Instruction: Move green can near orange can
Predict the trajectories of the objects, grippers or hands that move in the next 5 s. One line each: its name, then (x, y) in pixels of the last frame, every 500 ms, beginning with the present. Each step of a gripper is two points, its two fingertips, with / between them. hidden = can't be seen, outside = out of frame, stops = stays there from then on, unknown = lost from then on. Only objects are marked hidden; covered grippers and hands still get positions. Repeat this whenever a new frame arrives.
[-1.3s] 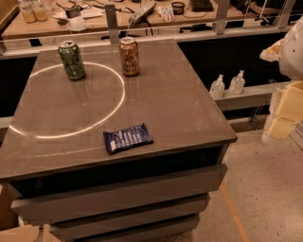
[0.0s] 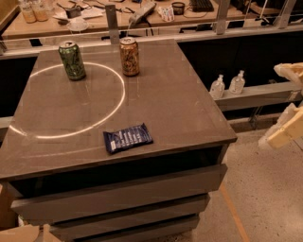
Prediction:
robot gripper: (261, 143)/(276, 69) (230, 129)/(249, 52) (212, 125)/(235, 48) (192, 122)/(219, 51) (153, 114)/(184, 53) (114, 107)/(150, 56) (82, 103)/(119, 58) (61, 100)/(101, 61) (55, 94)/(95, 60) (56, 85)/(96, 57) (58, 76)/(97, 54)

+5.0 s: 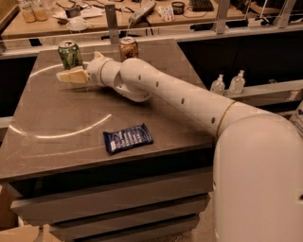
green can: (72, 60) (74, 60) (81, 57) (97, 65) (113, 72) (127, 68) (141, 64) stops
robot gripper: (58, 76)/(97, 54) (64, 70)/(82, 56) (73, 67)/(90, 55) (89, 74)/(107, 63) (104, 82)/(124, 71) (117, 77)/(137, 68) (130, 72)/(151, 64) (131, 69)/(152, 62) (131, 70)/(151, 62) (128, 73)/(155, 62) (122, 79)/(169, 60)

